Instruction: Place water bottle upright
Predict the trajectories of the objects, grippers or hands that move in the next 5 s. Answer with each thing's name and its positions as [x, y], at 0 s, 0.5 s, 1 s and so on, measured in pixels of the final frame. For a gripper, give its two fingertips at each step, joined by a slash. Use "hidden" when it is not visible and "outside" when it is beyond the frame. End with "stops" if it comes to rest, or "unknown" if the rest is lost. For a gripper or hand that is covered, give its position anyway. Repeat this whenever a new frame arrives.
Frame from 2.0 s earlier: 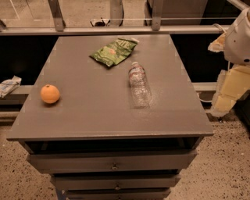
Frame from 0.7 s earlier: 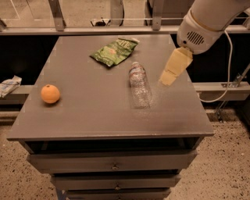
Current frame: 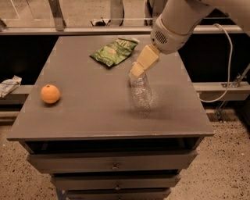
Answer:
clear plastic water bottle: [139, 86] [139, 86] [139, 86] [139, 86] [139, 86] [138, 85] [139, 85] [143, 73] [147, 54] [148, 54] [149, 52]
robot gripper: [132, 77]/[172, 50] [123, 76]/[170, 58] [118, 77]/[167, 64] [114, 80]/[161, 67] [114, 82]/[155, 69] [123, 83]/[145, 74] [126, 83]/[144, 74] [126, 70]/[143, 62] [125, 49]/[140, 41] [126, 49]/[140, 41] [128, 46]/[141, 38]

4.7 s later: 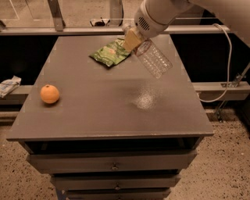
clear plastic water bottle: [148, 54] [149, 51] [149, 49] [150, 44] [149, 37] [143, 35] [144, 37] [146, 39] [144, 42] [144, 48] [142, 54]
robot gripper: [126, 50]/[141, 41] [130, 44]/[141, 37] [133, 39]/[142, 33] [137, 32]/[145, 27] [138, 23]/[150, 18] [131, 24]/[144, 17] [133, 26]/[147, 18] [135, 30]/[151, 20] [133, 36]/[150, 23] [133, 43]/[150, 29] [132, 48]/[149, 35]

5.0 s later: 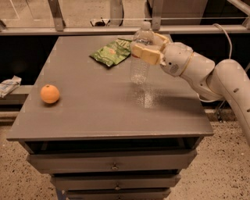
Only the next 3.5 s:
clear plastic water bottle: [142, 54] [140, 58] [140, 60] [139, 61] [139, 63] stops
robot gripper: [132, 48]/[149, 35] [130, 52]/[147, 39] [129, 55]/[146, 40] [128, 57]/[146, 41] [127, 59]/[145, 41] [128, 76]/[152, 34] [136, 74]/[158, 33] [145, 73]/[164, 31]

